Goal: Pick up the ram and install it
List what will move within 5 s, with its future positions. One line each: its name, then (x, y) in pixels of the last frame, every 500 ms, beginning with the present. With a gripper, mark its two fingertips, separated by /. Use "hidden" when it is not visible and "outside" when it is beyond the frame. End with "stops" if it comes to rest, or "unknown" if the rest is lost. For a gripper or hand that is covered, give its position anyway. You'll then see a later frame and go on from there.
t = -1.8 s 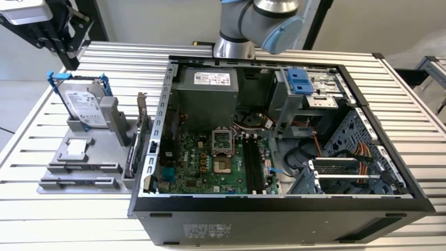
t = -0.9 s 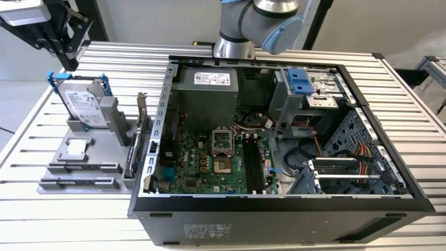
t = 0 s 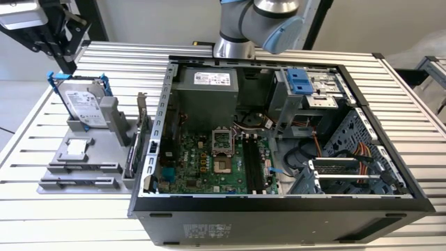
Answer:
gripper: (71, 70)/(71, 70) (70, 71)/(70, 71) (69, 73)/(69, 73) (68, 75)/(68, 75) (67, 77)/(67, 77) (66, 79)/(66, 79) (65, 80)/(65, 80) (64, 82)/(64, 82) (63, 84)/(63, 84) (61, 87)/(61, 87) (59, 90)/(59, 90)

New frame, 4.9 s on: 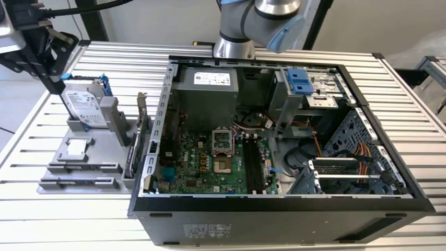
gripper: (60, 89)/(60, 89) (58, 93)/(58, 93) (56, 96)/(56, 96) (54, 99)/(54, 99) (52, 102)/(52, 102) (50, 105)/(50, 105) (48, 108)/(48, 108) (47, 111)/(47, 111) (45, 114)/(45, 114) (44, 116)/(44, 116) (42, 119)/(42, 119)

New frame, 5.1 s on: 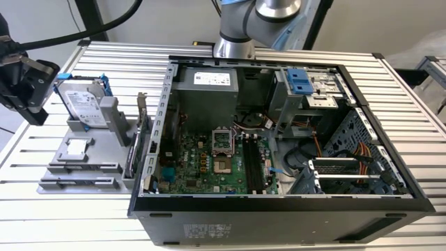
gripper: (42, 119)/(42, 119) (40, 122)/(40, 122) (39, 124)/(39, 124) (34, 124)/(34, 124) (31, 120)/(31, 120) stops

